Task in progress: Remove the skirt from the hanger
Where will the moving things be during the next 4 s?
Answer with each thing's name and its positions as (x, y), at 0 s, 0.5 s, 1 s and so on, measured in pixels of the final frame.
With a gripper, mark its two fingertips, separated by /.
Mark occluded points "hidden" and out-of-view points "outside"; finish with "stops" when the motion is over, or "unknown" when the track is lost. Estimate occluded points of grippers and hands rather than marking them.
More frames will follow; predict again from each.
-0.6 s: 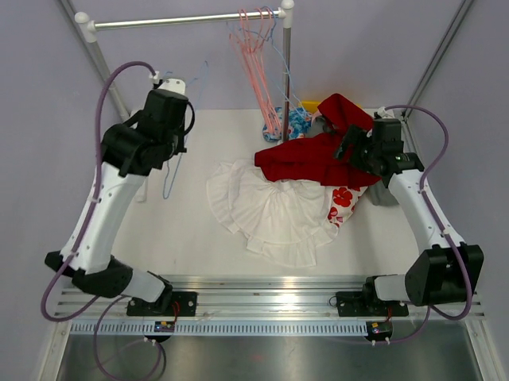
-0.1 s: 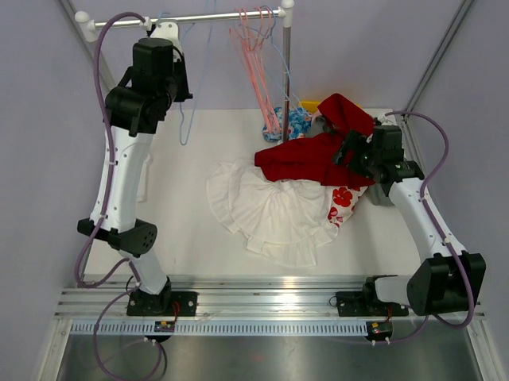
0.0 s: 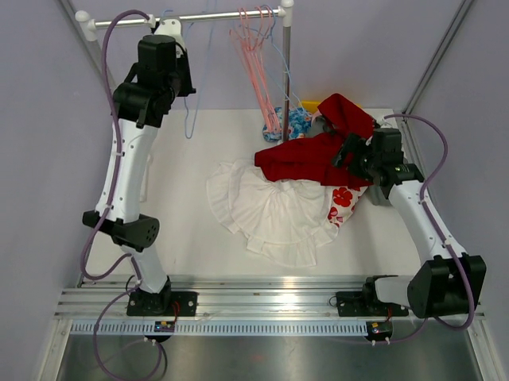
light blue wire hanger: (197, 64) (204, 66) (207, 70) (195, 78) (196, 75) (190, 75) stops
white ruffled skirt: (270, 211) (270, 211) (270, 211) (270, 211) (270, 211) (270, 210) (278, 210) (359, 152) (358, 143)
robot's left gripper: (186, 80)/(186, 80) (203, 74)/(204, 74) (198, 90)/(210, 89) (171, 104)/(203, 102) (146, 135)/(180, 132) (142, 150)/(176, 149) (140, 155)/(174, 155) (139, 153)/(173, 152) (137, 152)/(171, 151)
robot's right gripper: (332, 161)/(356, 171) (323, 169)/(347, 178) (321, 170)/(345, 177) (327, 163)/(352, 169) (271, 216)/(298, 214) (274, 217)/(297, 215) (307, 197)/(307, 197) (388, 75)/(388, 75) (333, 127)/(358, 133)

